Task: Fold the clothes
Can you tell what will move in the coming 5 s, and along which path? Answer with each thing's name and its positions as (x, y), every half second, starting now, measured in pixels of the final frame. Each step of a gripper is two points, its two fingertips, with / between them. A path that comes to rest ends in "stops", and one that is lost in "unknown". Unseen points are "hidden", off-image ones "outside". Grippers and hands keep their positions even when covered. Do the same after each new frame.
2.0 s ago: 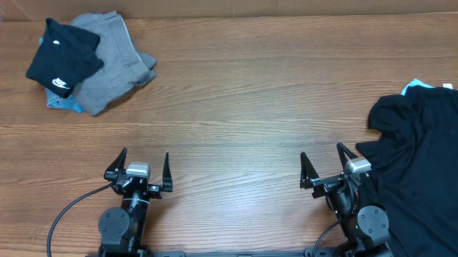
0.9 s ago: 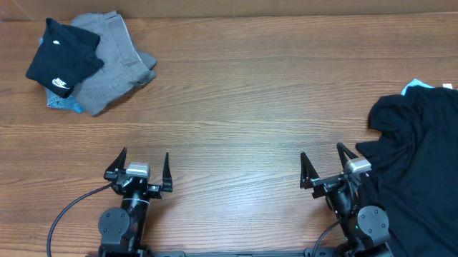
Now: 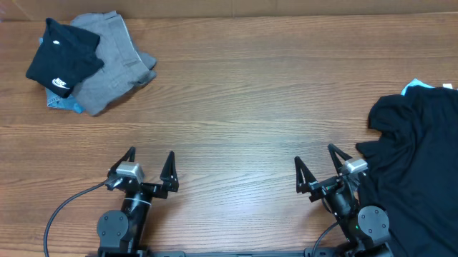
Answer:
black t-shirt: (419, 171) (419, 171) (418, 171) (418, 171) (415, 173) (421, 163) (360, 146) (298, 129) (282, 126) (278, 127) (275, 126)
robot's left gripper: (133, 148)/(169, 151) (114, 137)/(157, 139) (111, 113)/(155, 108) (117, 120)/(160, 114) (118, 122)/(160, 116) (118, 124)/(160, 118) (118, 127)/(160, 122) (99, 125)/(145, 118) (111, 101)/(157, 99) (194, 64)/(225, 73) (215, 75)/(233, 82)
robot's right gripper: (297, 158)/(329, 147) (303, 147)/(338, 136) (303, 92)/(340, 97) (368, 98)/(397, 120) (369, 126)/(371, 127) (418, 95)/(418, 95) (403, 71)/(403, 71) (250, 72)/(269, 64) (269, 64)/(305, 63) (313, 80)/(353, 83) (316, 104)/(357, 106)

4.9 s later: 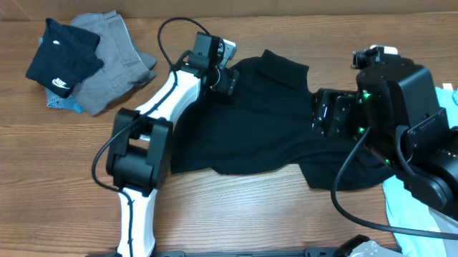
black t-shirt: (278, 127) (263, 123) (190, 113) (190, 113) (190, 113) (189, 112) (189, 111) (202, 117) (211, 119) (218, 120) (218, 120)
robot's left gripper: (213, 71)/(234, 79) (198, 83)/(198, 83) (114, 62)/(131, 57) (100, 54)/(137, 47) (103, 72)/(141, 68) (97, 80)/(141, 76) (98, 87)/(141, 82) (98, 89)/(142, 85) (101, 101)/(144, 96) (133, 157)/(166, 148) (143, 193)/(172, 180)
robot's right gripper: (316, 102)/(356, 104) (320, 102)/(361, 111) (314, 85)/(350, 99) (314, 95)/(335, 102) (276, 139)/(297, 143) (243, 148)/(275, 152) (244, 153)/(261, 158) (303, 159)/(303, 159) (338, 156)/(340, 156) (329, 146)/(332, 147) (327, 145)/(330, 146)

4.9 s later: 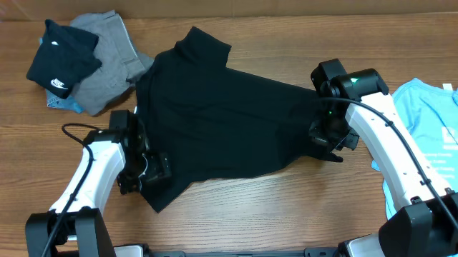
black t-shirt: (218, 120) (218, 119) (222, 115) (219, 129) (218, 133) (218, 133) (218, 133) (218, 135) (220, 132) (224, 127) (226, 124)
robot's left gripper: (141, 188)/(170, 176) (160, 184)/(160, 184) (126, 128)/(128, 127) (105, 139)/(125, 128) (152, 168)/(173, 163) (168, 190)/(168, 190) (160, 166)/(176, 162) (168, 190)/(168, 190) (162, 121)/(179, 117) (158, 151)/(175, 149) (158, 156)/(158, 156)
robot's right gripper: (327, 145)/(330, 146) (329, 150)/(332, 151) (335, 158)/(339, 159) (323, 153)/(337, 157) (316, 145)/(333, 149) (315, 143)/(332, 148) (314, 142)/(331, 147) (313, 141)/(332, 146) (312, 139)/(331, 145) (310, 138)/(333, 144) (308, 143)/(330, 149)

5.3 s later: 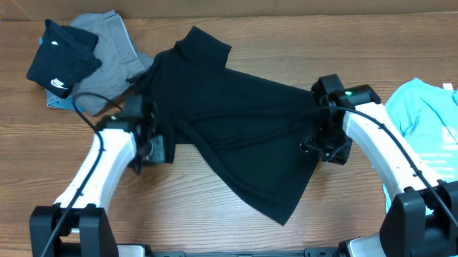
black t-shirt: (226, 124) (226, 124) (226, 124) (226, 124) (228, 122) (233, 114) (233, 114) (233, 114) (233, 113) (234, 110) (235, 107)
robot's left gripper: (146, 155)/(152, 155) (176, 146)/(183, 146) (164, 159)/(164, 159) (142, 138)/(156, 137) (143, 142)/(164, 140) (150, 148)/(172, 147) (162, 157)/(183, 157) (174, 161)/(174, 161) (165, 158)/(165, 158) (164, 151)/(173, 151) (196, 171)/(210, 177)
robot's right gripper: (307, 154)/(329, 162) (307, 155)/(328, 164) (304, 164)/(326, 173) (293, 187)/(315, 199) (292, 192)/(293, 193) (336, 144)/(350, 158) (327, 156)/(345, 171) (319, 180)/(330, 189) (318, 189)/(319, 190) (356, 153)/(356, 153) (359, 150)/(360, 150)

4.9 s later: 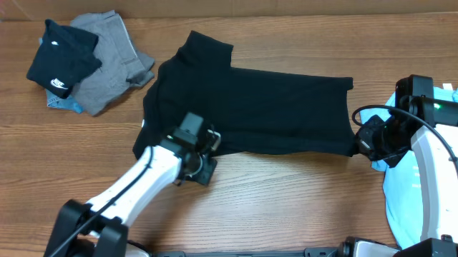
black t-shirt: (235, 107) (235, 108) (238, 114) (239, 122) (236, 126) (238, 124) (243, 120) (248, 116) (248, 115) (249, 113) (249, 111)
robot's left gripper: (195, 169)/(210, 174) (193, 178)/(193, 178) (153, 165)/(153, 165) (136, 172)/(150, 171) (164, 132)/(165, 132) (174, 120)/(182, 120) (175, 122)/(182, 123) (182, 108)/(185, 108) (190, 98)/(191, 98) (176, 64)/(185, 65) (179, 118)/(182, 118)
robot's right gripper: (359, 150)/(359, 150) (360, 149)/(360, 150) (359, 166)/(359, 166) (359, 177)/(360, 178) (354, 138)/(364, 147) (339, 115)/(339, 115) (334, 96)/(334, 96) (344, 96)/(345, 98) (358, 91)/(359, 93) (345, 122)/(348, 125) (345, 123)/(349, 126)

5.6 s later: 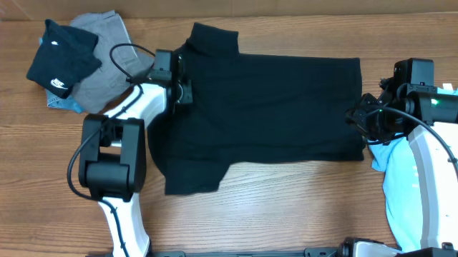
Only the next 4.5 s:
robot's left gripper: (182, 93)/(182, 93) (171, 61)/(171, 61) (163, 93)/(163, 93) (208, 164)/(220, 170) (209, 182)/(216, 185) (188, 188)/(188, 188) (170, 170)/(170, 170) stops
robot's right gripper: (347, 121)/(352, 125) (347, 128)/(361, 140) (347, 143)/(361, 156) (345, 142)/(363, 157) (345, 142)/(363, 157) (347, 142)/(366, 158) (341, 155)/(357, 169) (328, 148)/(341, 160) (328, 149)/(339, 160) (334, 155)/(334, 156)

